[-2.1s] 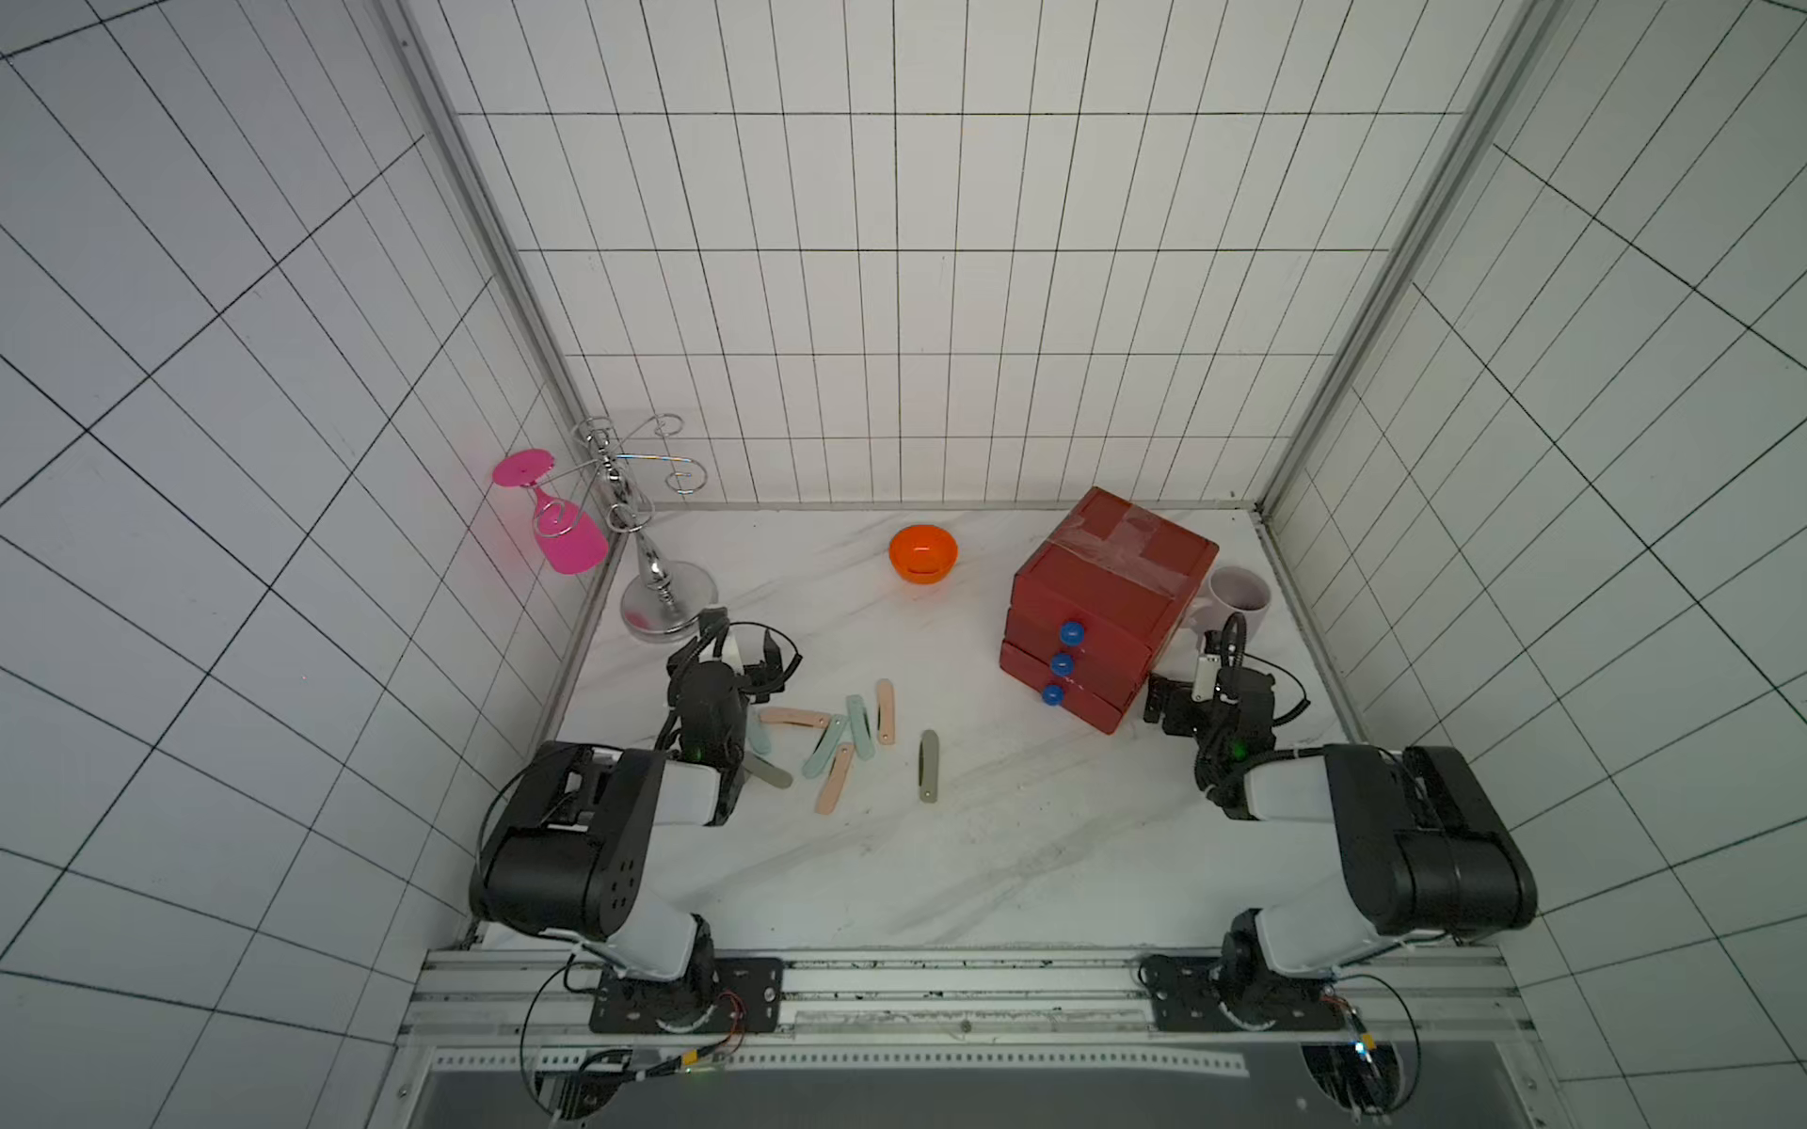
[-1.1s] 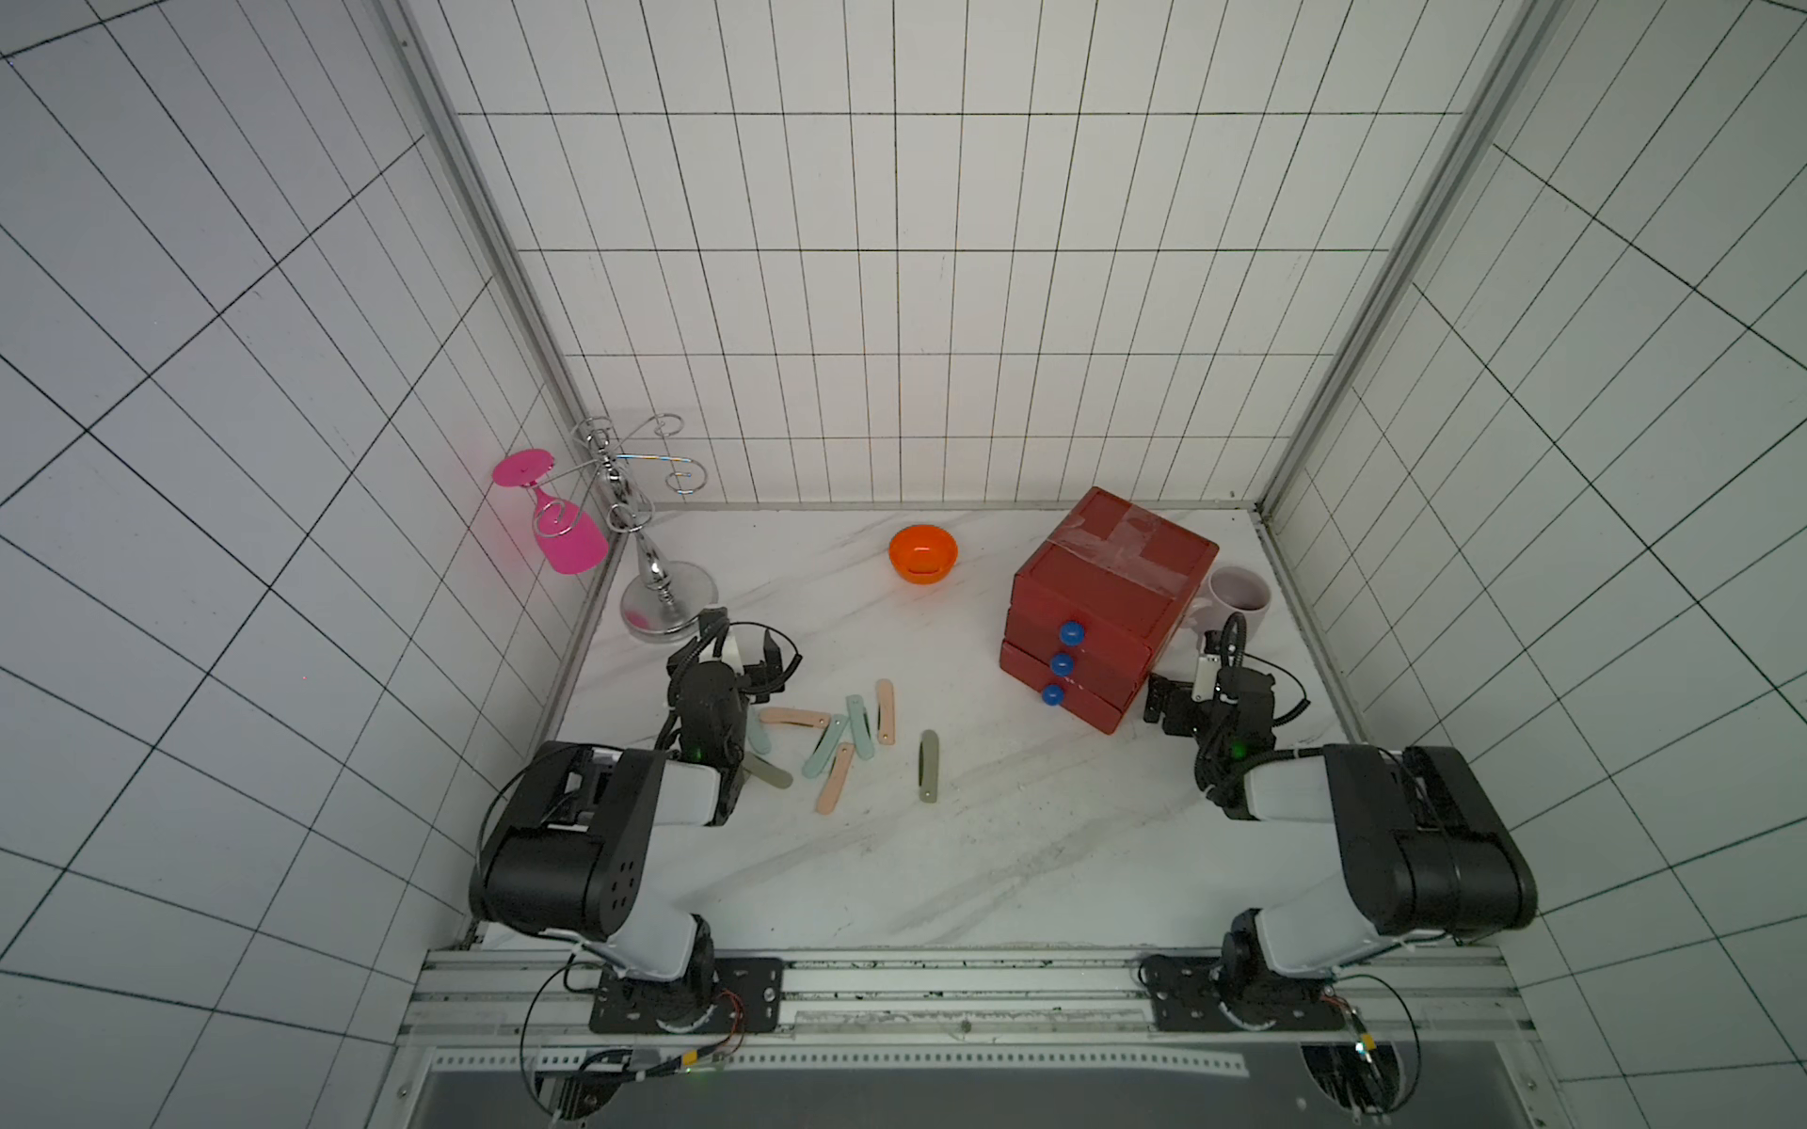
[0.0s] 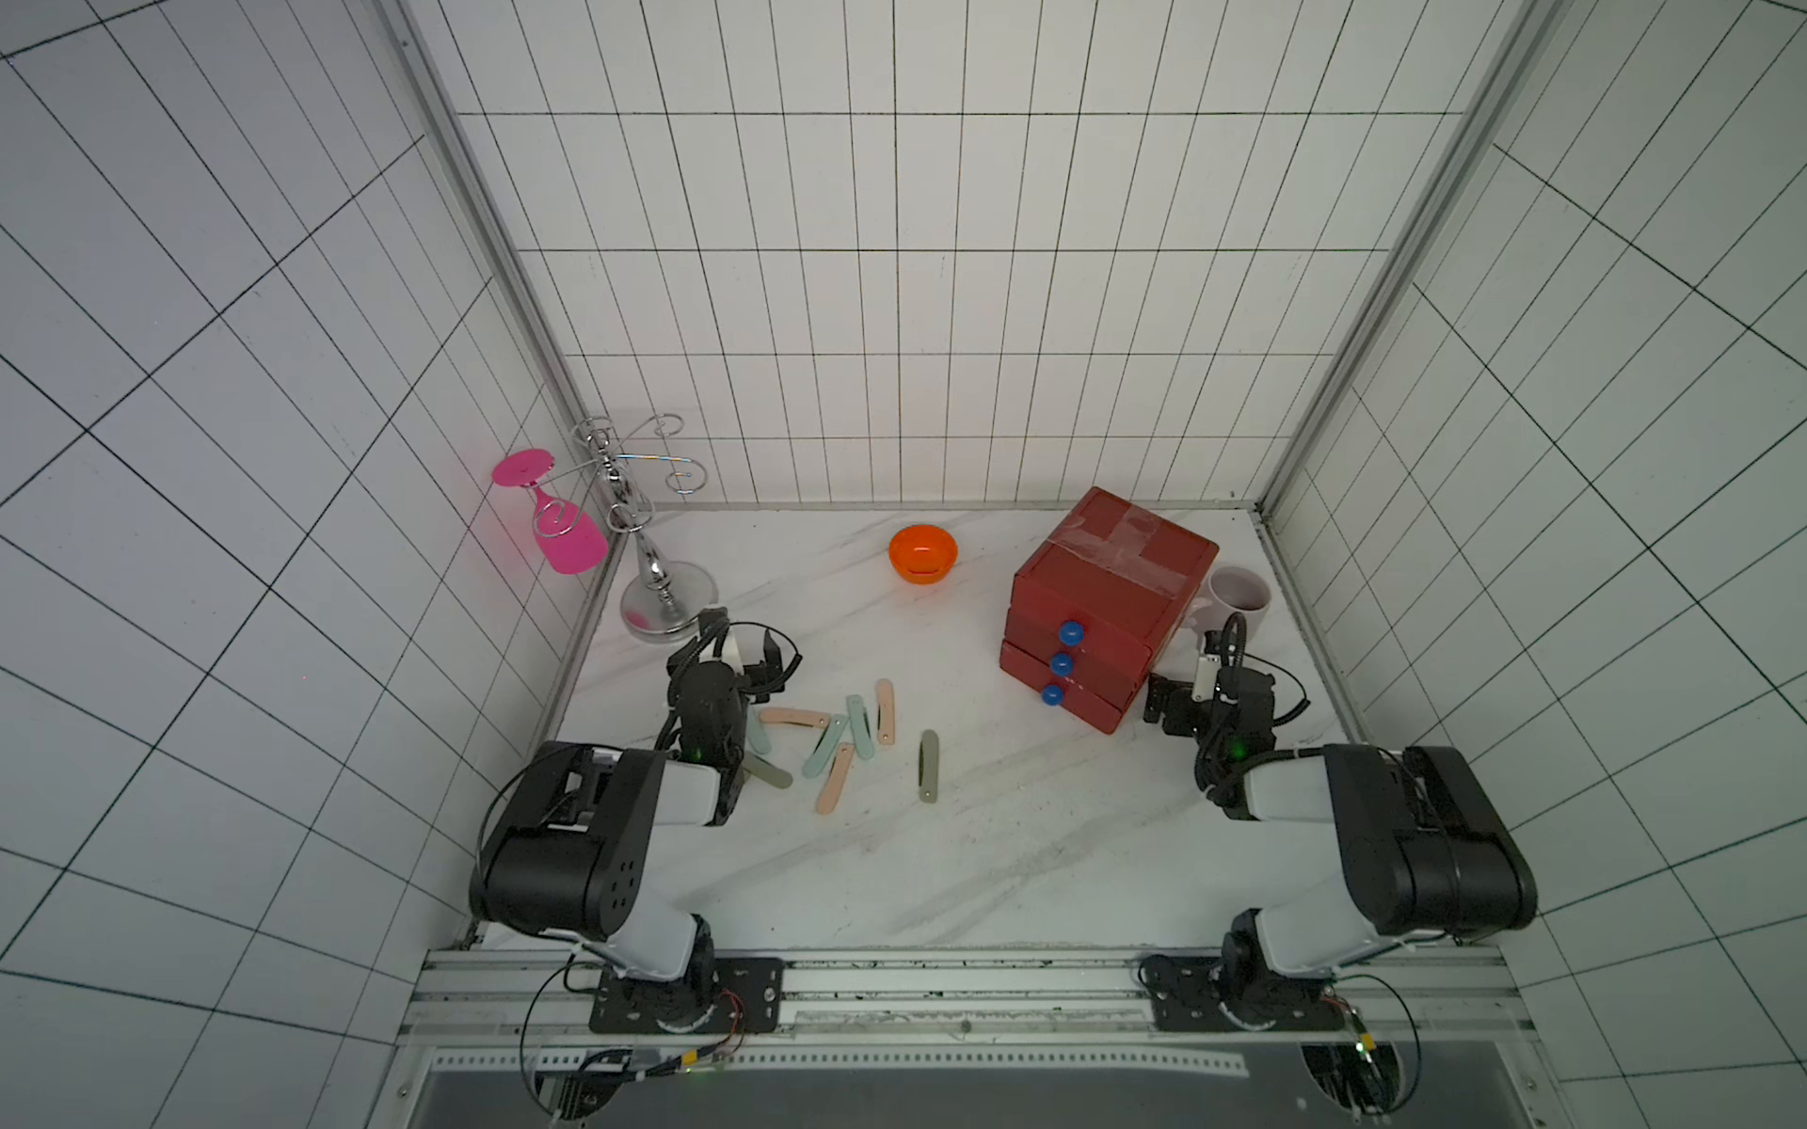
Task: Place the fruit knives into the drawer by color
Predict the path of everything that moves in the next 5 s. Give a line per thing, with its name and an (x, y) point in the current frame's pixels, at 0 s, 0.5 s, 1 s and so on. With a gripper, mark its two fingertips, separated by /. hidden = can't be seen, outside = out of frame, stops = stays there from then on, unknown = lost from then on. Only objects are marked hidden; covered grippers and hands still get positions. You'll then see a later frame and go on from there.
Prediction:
left gripper: (723, 660)/(779, 672) (723, 660)/(779, 672) (721, 639)/(776, 647) (752, 625)/(797, 634) (818, 621)/(853, 628) (915, 649)/(940, 662) (974, 633)/(994, 647) (1007, 610)/(1027, 627) (1012, 596)/(1032, 612) (1006, 576)/(1024, 593) (1002, 570)/(1019, 586)
right gripper: (1146, 700)/(1186, 686) (1146, 700)/(1186, 686) (1153, 696)/(1188, 681) (1180, 712)/(1207, 686) (1182, 704)/(1200, 675) (1204, 654)/(1216, 635) (1178, 628)/(1189, 611) (1149, 615)/(1160, 598) (1130, 612)/(1142, 595) (1112, 603)/(1123, 586) (1106, 597)/(1117, 580)

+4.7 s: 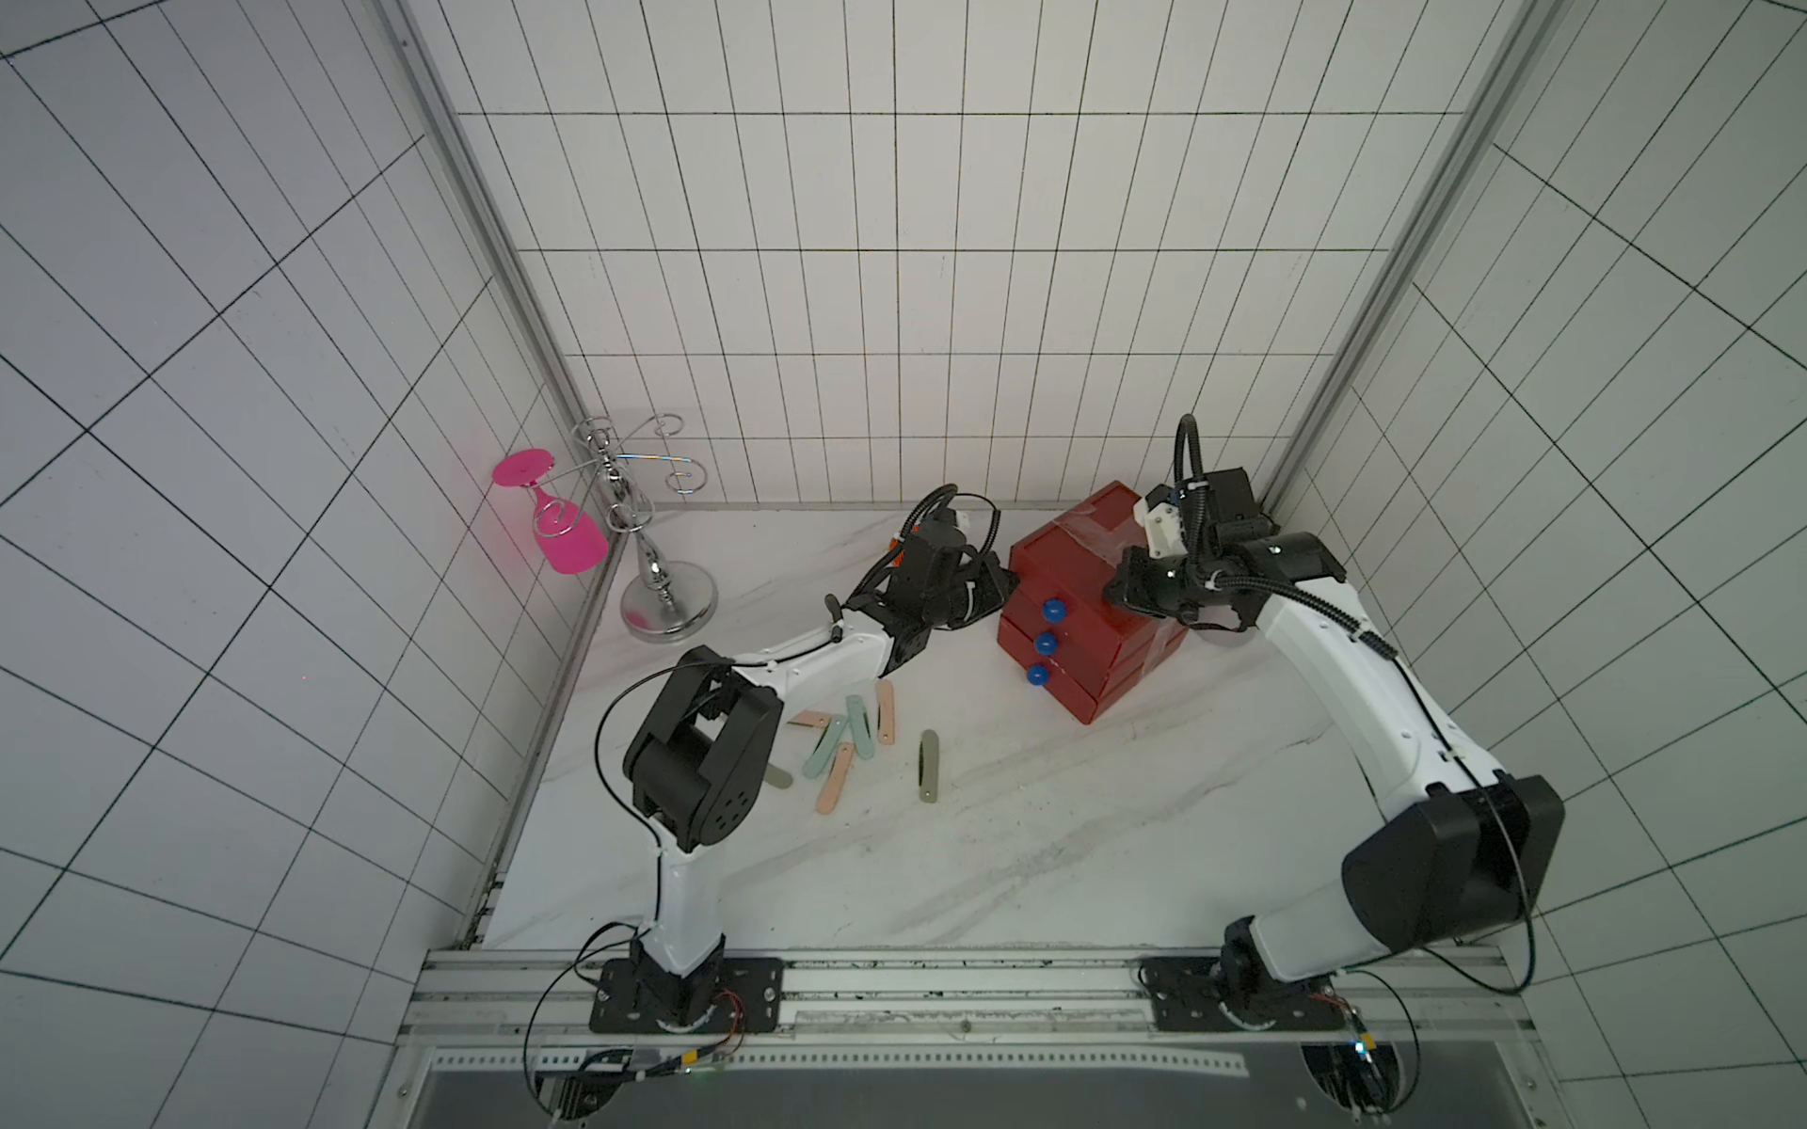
red drawer with blue knob: (1095, 576) (1095, 576) (1095, 576) (1095, 576) (1097, 574) (1097, 575) (1068, 591) (1048, 602) stops
left gripper: (1002, 567)/(1019, 584) (1002, 573)/(1019, 588) (1014, 581)/(1029, 597) (1037, 589)/(1048, 608) (1056, 593)/(1063, 610) (1060, 594)/(1064, 607) (1023, 607)/(1028, 620) (996, 617)/(1001, 632) (983, 614)/(991, 631) (951, 615)/(964, 633) (909, 655)/(926, 677)

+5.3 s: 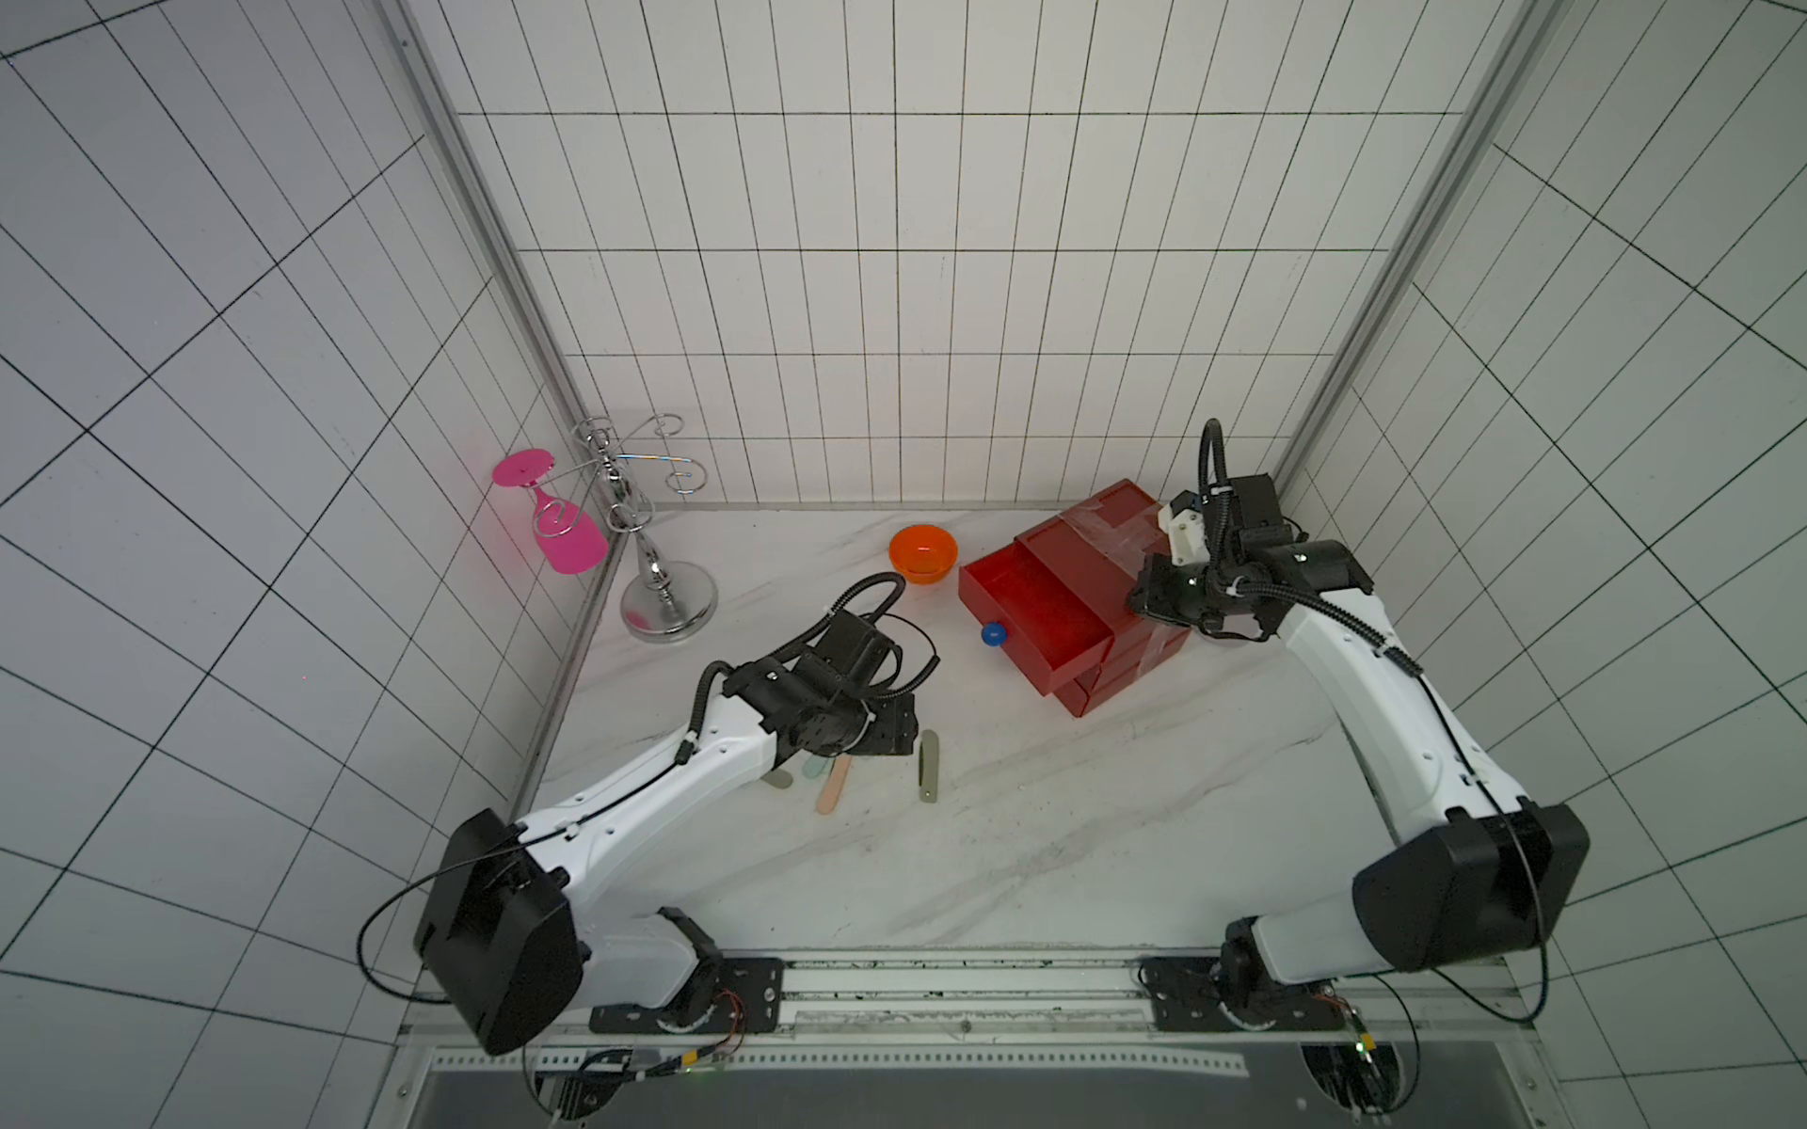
olive green fruit knife: (929, 765) (929, 765) (929, 765) (929, 765) (925, 765) (910, 771) (893, 787) (889, 782) (905, 727) (928, 660) (974, 609)
left gripper: (909, 711)/(915, 742) (901, 762)/(937, 771) (906, 759)/(949, 768) (910, 760)/(950, 769) (910, 763)/(940, 771) (899, 771)/(921, 777) (882, 787)/(904, 792) (878, 782)/(901, 788) (895, 730)/(916, 731) (920, 667)/(940, 663) (966, 617)/(985, 612)

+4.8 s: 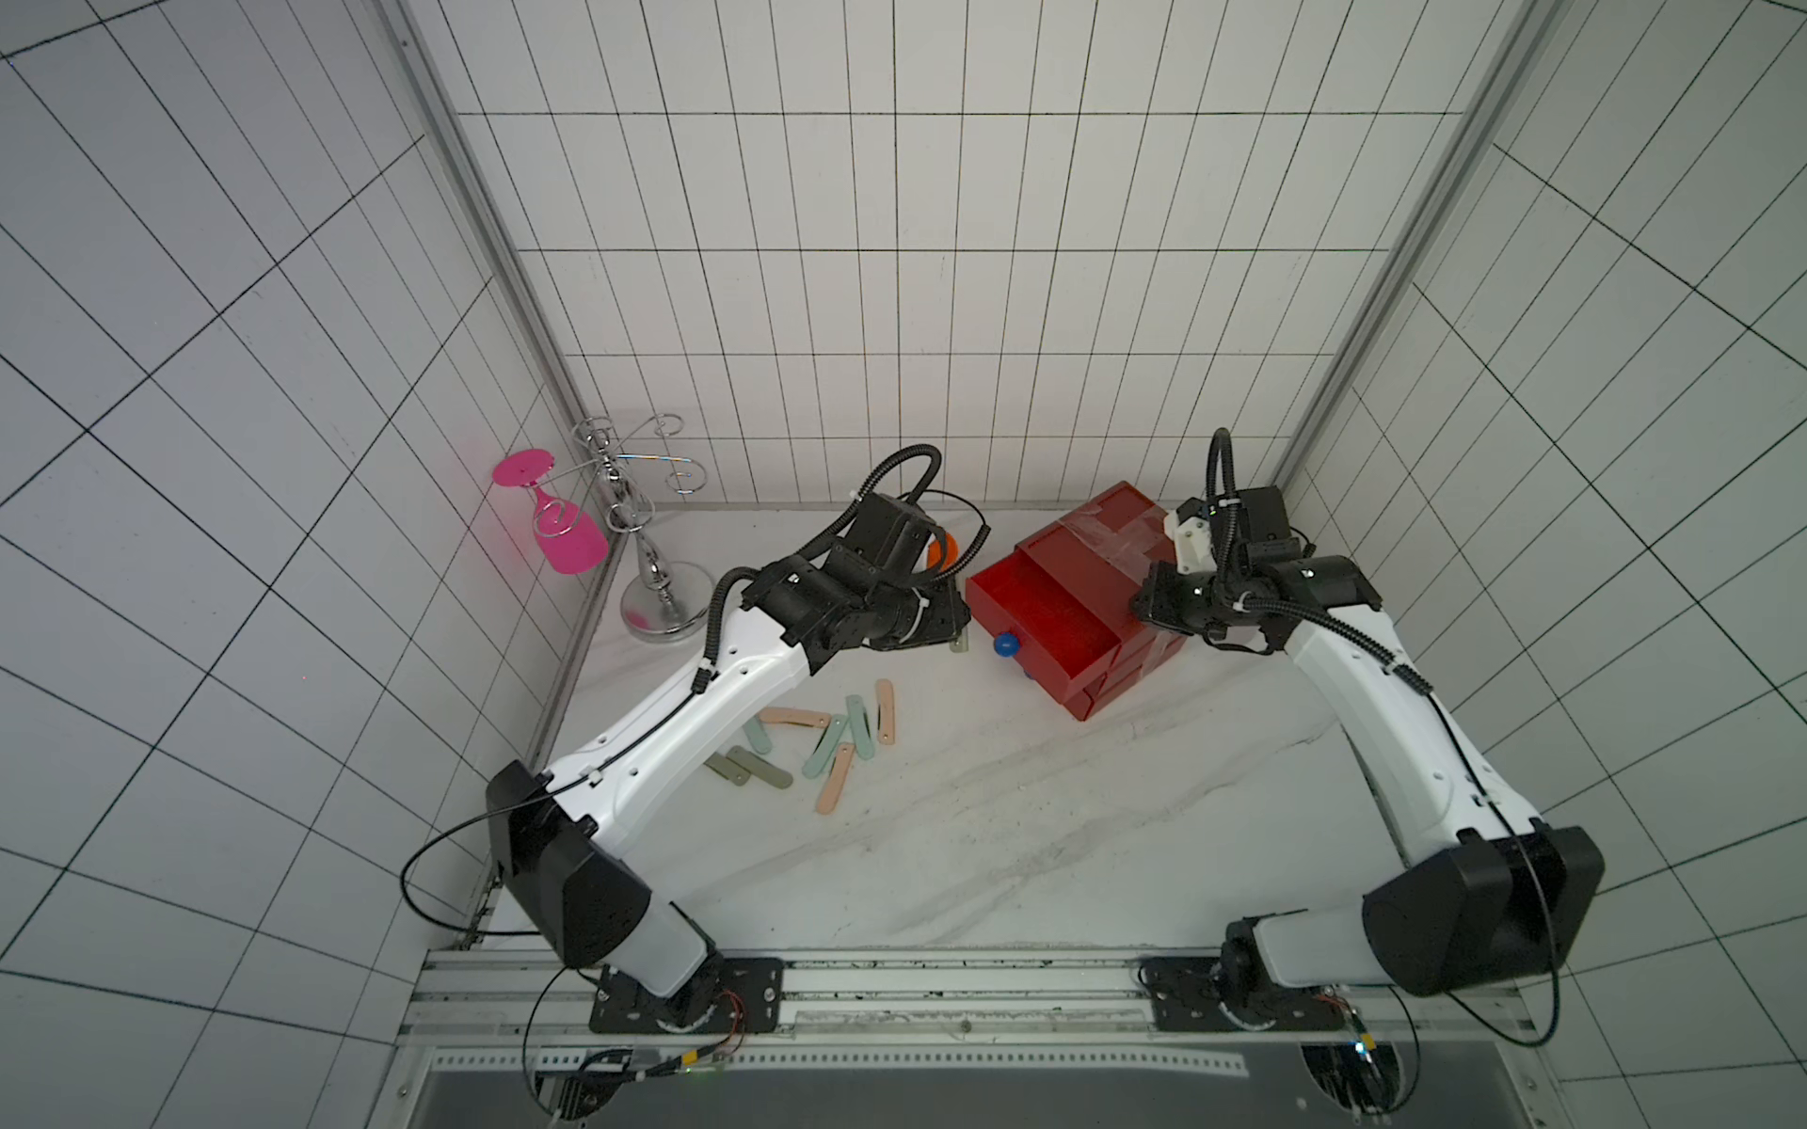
olive green fruit knife: (954, 618) (1014, 590) (1031, 590) (1025, 598) (1034, 609) stops
left gripper: (946, 627)/(966, 621) (1005, 598)/(1025, 593) (1019, 598)/(1039, 593) (1017, 606)/(1036, 598) (1014, 611)/(1041, 598) (1009, 601)/(1040, 585) (891, 623)/(917, 606) (755, 722)/(787, 703) (712, 766)/(751, 740) (700, 781)/(741, 751) (699, 779)/(736, 751)

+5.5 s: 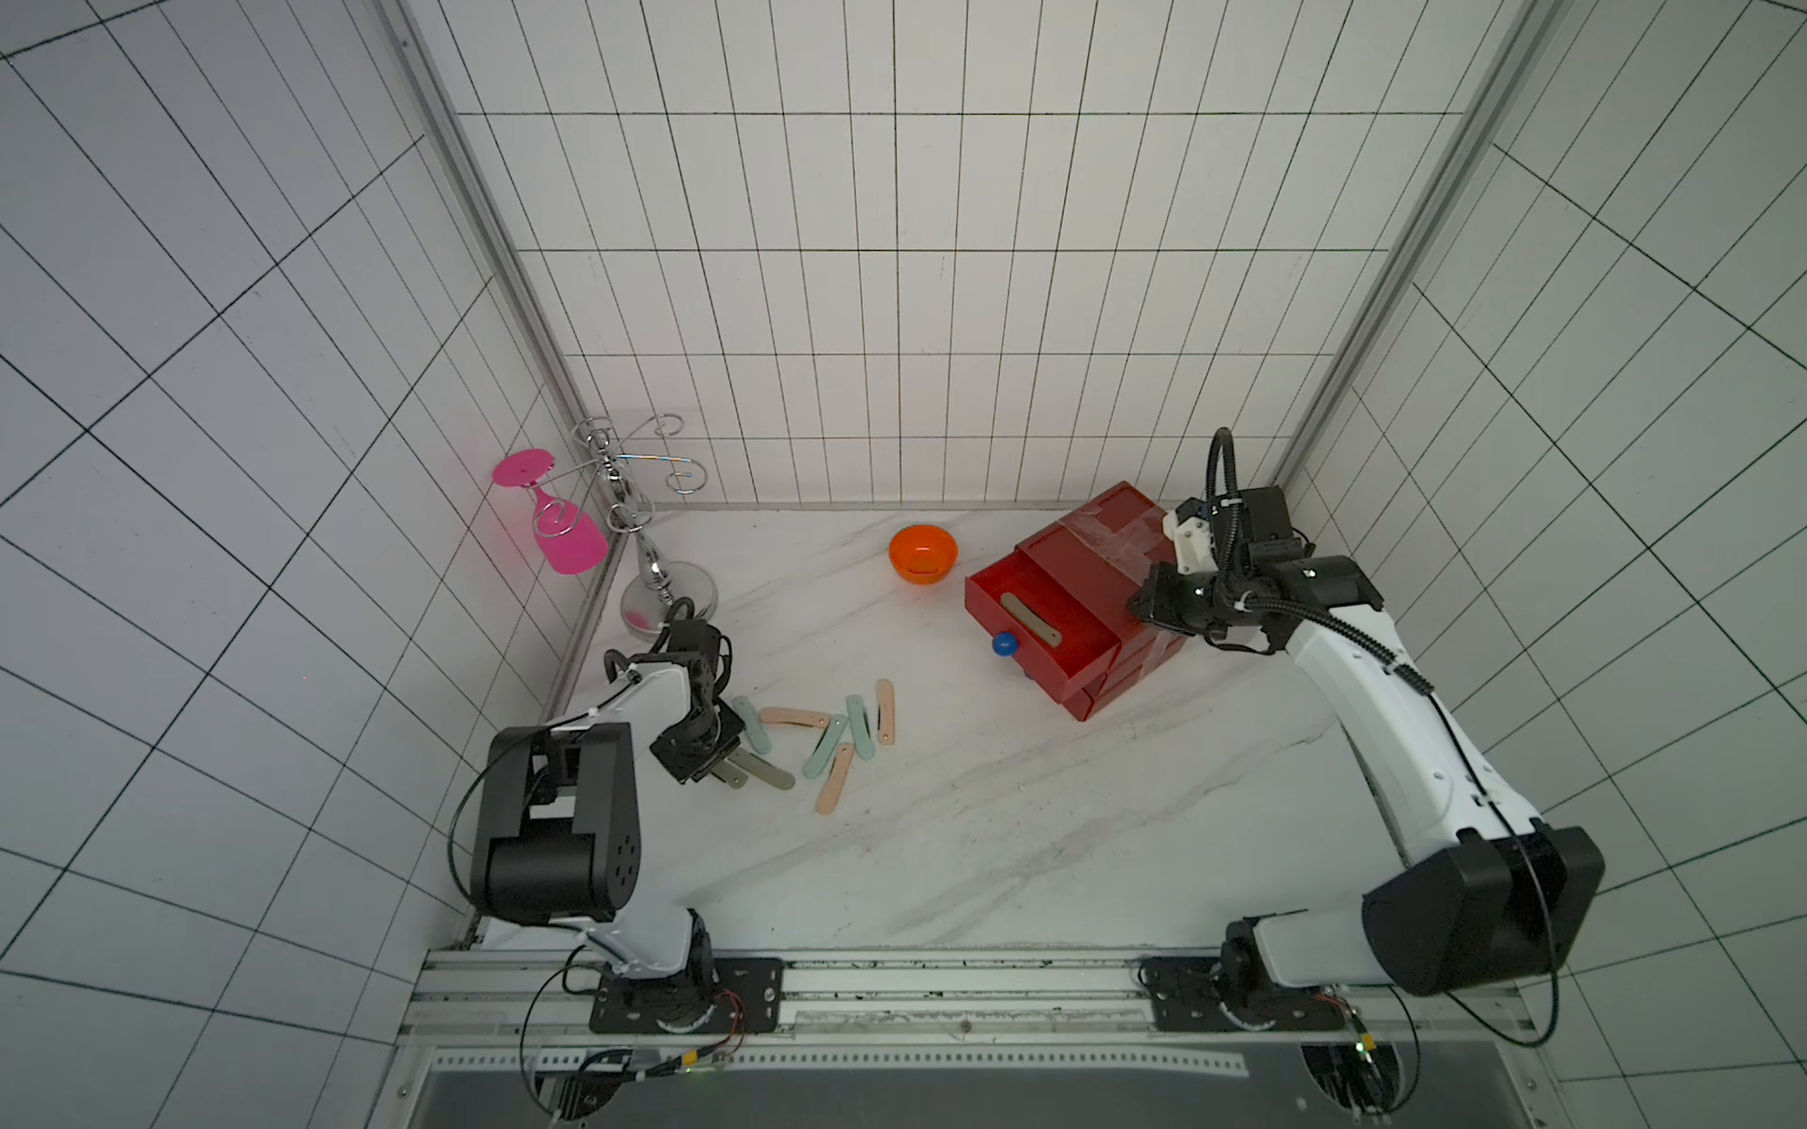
olive green fruit knife: (720, 762) (711, 765) (714, 765) (720, 756) (762, 718) (837, 657) (938, 608) (1019, 596) (1036, 600) stops
left gripper: (697, 776)/(731, 751) (703, 773)/(720, 759) (706, 773)/(723, 759) (711, 762)/(728, 748) (754, 724)/(771, 712) (828, 659)/(845, 648) (929, 610)/(946, 598) (1008, 599)/(1028, 587) (1027, 603)/(1044, 591) stops

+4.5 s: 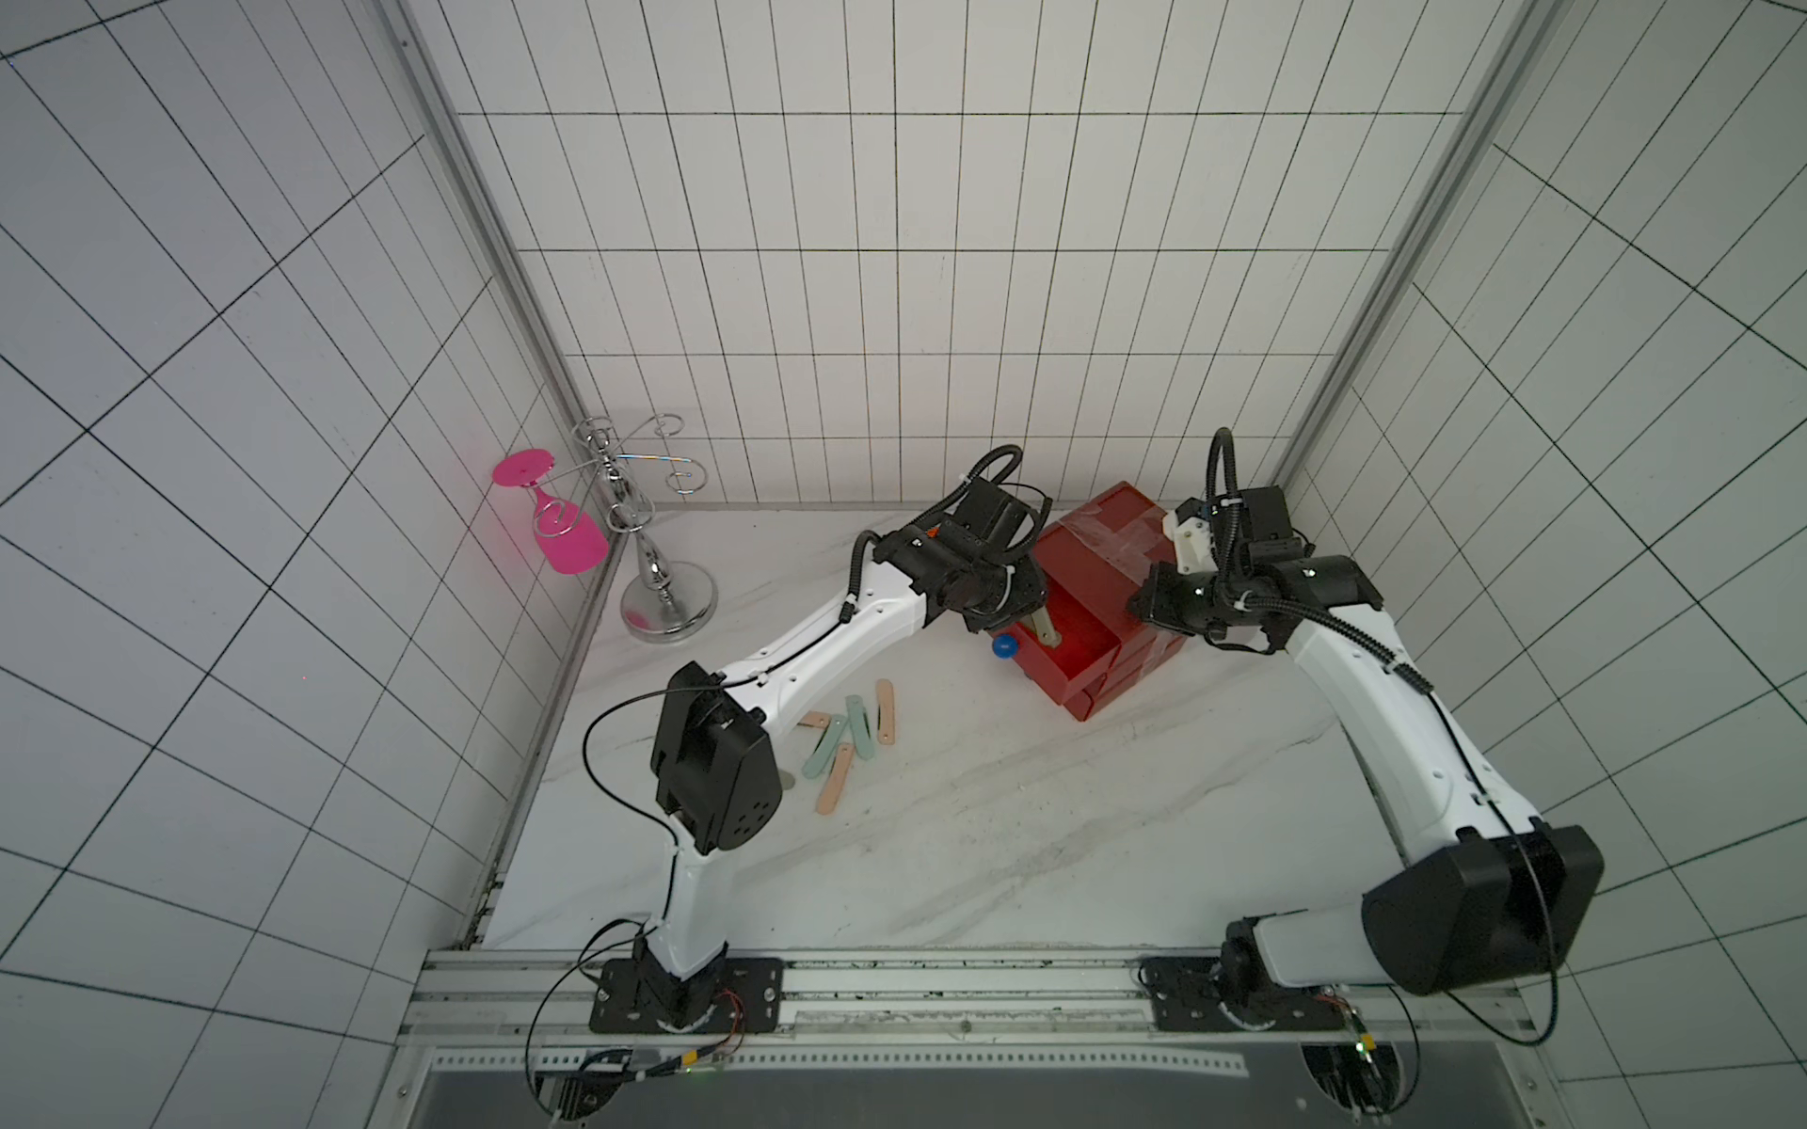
left gripper: (1025, 612)/(1042, 601) (1021, 614)/(1045, 599) (1019, 606)/(1048, 589) (990, 590)/(1018, 572) (858, 652)/(884, 632) (761, 764)/(795, 738) (752, 779)/(790, 746) (742, 793)/(785, 754) (745, 790)/(782, 756) (745, 783)/(768, 763) (741, 789)/(761, 772)

